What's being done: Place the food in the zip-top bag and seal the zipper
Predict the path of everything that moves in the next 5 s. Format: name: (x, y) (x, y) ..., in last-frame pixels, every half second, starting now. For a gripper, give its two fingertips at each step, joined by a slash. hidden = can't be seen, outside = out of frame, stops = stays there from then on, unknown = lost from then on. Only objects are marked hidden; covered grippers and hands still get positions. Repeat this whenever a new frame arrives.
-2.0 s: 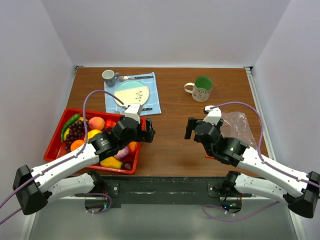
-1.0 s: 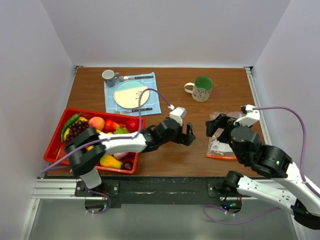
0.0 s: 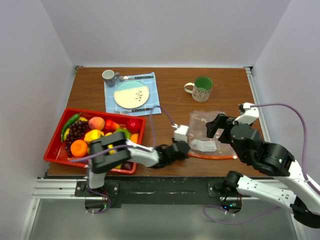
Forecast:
clear zip-top bag with orange zipper: (211, 135) (182, 118) (177, 120) (174, 121) (171, 122) (168, 124) (164, 127) (156, 134) (154, 133) (154, 130) (155, 126)
robot's left gripper: (190, 146)/(190, 146) (170, 128)/(170, 128) (163, 129)/(163, 129) (162, 130)/(162, 130) (161, 130)/(161, 130) (160, 132)/(160, 132) (157, 125)/(165, 130) (142, 126)/(151, 128) (126, 143)/(135, 141) (127, 146)/(136, 144) (133, 144)/(139, 143)
robot's right gripper: (206, 123)/(225, 126) (183, 139)/(200, 132) (175, 151)/(189, 139) (174, 149)/(188, 138) (172, 147)/(186, 137) (180, 136)/(180, 136) (179, 134)/(179, 134) (168, 145)/(183, 138) (156, 153)/(169, 141) (152, 143)/(166, 136) (160, 129)/(160, 129)

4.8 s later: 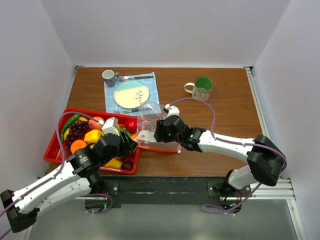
clear zip-top bag with orange zipper: (156, 128) (154, 120) (157, 119) (162, 116) (163, 115) (164, 116) (187, 120) (193, 128) (186, 131) (184, 127) (182, 127)
robot's left gripper: (129, 145)/(137, 144) (140, 144)/(144, 143) (143, 135)/(148, 134) (152, 123)/(152, 123) (160, 125)/(160, 125) (162, 127)/(162, 127) (173, 129)/(173, 129) (183, 133)/(183, 133) (166, 142)/(166, 142) (159, 135)/(166, 136) (123, 126)/(138, 123)
robot's right gripper: (155, 136)/(163, 134) (157, 122)/(157, 122) (163, 121)/(163, 121) (178, 124)/(186, 125) (166, 134)/(177, 130) (166, 130)/(177, 127) (191, 117)/(191, 117) (195, 121)/(195, 121) (183, 122)/(183, 122) (174, 124)/(174, 124) (172, 125)/(172, 125)

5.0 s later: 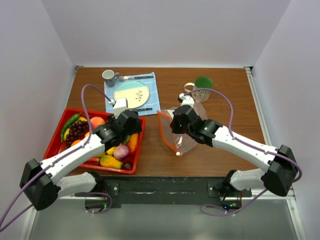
red apple: hidden hidden hidden (142, 119) (158, 126) (172, 129) (191, 134) (198, 137) stops
purple onion: (121, 152) (121, 152) (121, 152) (121, 152) (121, 152) (121, 152) (121, 152) (122, 152) (123, 151) (122, 150) (135, 137)
robot's left gripper: (121, 126)/(137, 123) (122, 122)/(139, 120) (127, 126)/(136, 125) (131, 122)/(142, 121) (153, 130)/(163, 130) (157, 126)/(171, 126) (125, 134)/(140, 130) (105, 154)/(122, 145) (113, 152)/(128, 144) (113, 149)/(126, 143) (123, 135)/(136, 130)

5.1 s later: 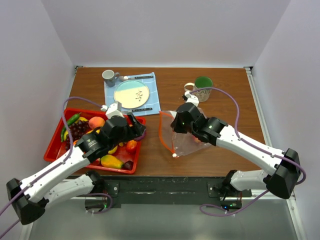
purple onion: (139, 134) (164, 130) (186, 139) (187, 138) (188, 140) (188, 140) (188, 140) (187, 139) (183, 139) (185, 142) (186, 143)
green starfruit: hidden hidden hidden hidden (124, 136) (124, 136) (129, 134) (145, 129) (169, 130) (174, 135) (175, 137)
robot's left gripper: (132, 132)/(144, 127) (159, 126)/(169, 123) (163, 128)/(176, 124) (142, 124)/(154, 121) (110, 134)/(125, 125) (113, 137)/(126, 129) (117, 133)/(124, 129) (140, 128)/(147, 127) (162, 128)/(168, 128) (163, 124)/(178, 123) (136, 114)/(148, 111)
robot's right gripper: (172, 125)/(172, 125) (173, 123)/(173, 123) (176, 122)/(176, 122) (177, 122)/(177, 122) (178, 123)/(178, 123) (178, 124)/(178, 124) (178, 124)/(178, 124) (177, 123)/(177, 123) (175, 122)/(175, 122) (179, 123)/(179, 123) (180, 122)/(180, 122)

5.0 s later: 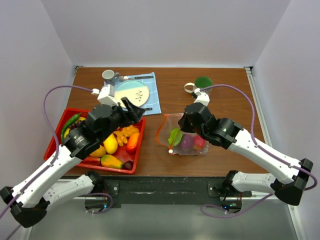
clear zip-top bag with orange zipper: (182, 135) (182, 135) (182, 136) (181, 136) (181, 136) (180, 136) (177, 136) (176, 135) (173, 131) (173, 133) (174, 135)
red apple: (199, 143) (198, 143) (198, 143) (198, 143) (198, 143) (197, 143) (193, 142) (191, 146) hidden hidden (191, 142)
purple onion: (186, 143) (186, 143) (186, 143) (186, 143) (186, 143) (184, 144) (181, 144) (179, 144) (177, 141) (177, 142) (179, 143)
green starfruit: (175, 137) (175, 138) (174, 138) (174, 139) (174, 139) (173, 139) (169, 140) (166, 138) (166, 133) (167, 135) (168, 139)
orange-red mango: (133, 142) (133, 142) (133, 144) (133, 144) (133, 135) (151, 135) (166, 135) (176, 137) (188, 138) (188, 137) (184, 132)
robot's left gripper: (133, 113)/(145, 111) (123, 133)/(135, 131) (125, 142)/(137, 140) (128, 144)/(137, 143) (126, 135)/(136, 133) (149, 132)/(158, 132) (163, 131)/(172, 132) (165, 127)/(180, 128) (150, 122)/(161, 123) (106, 136)/(119, 129) (104, 145)/(117, 138)

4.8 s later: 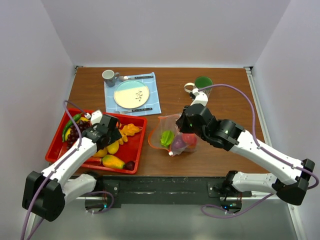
orange-red mango: (187, 136) (180, 128) (182, 129) stops
oblong yellow fruit: (112, 143) (113, 143) (117, 131) (134, 133) (153, 138) (163, 138) (171, 141) (172, 141) (173, 141) (174, 143) (175, 143)
robot's left gripper: (102, 143)/(116, 136) (106, 144)/(117, 138) (108, 134)/(119, 129) (136, 127)/(146, 127) (149, 138)/(159, 140) (157, 132)/(168, 131) (158, 128)/(172, 127) (135, 123)/(148, 123) (112, 134)/(125, 129) (117, 139)/(124, 135) (119, 139)/(123, 136)
robot's right gripper: (177, 122)/(177, 122) (177, 123)/(177, 123) (175, 123)/(175, 123) (172, 119)/(172, 119) (171, 118)/(171, 118) (171, 123)/(171, 123) (173, 122)/(173, 122) (177, 119)/(177, 119) (178, 120)/(178, 120) stops

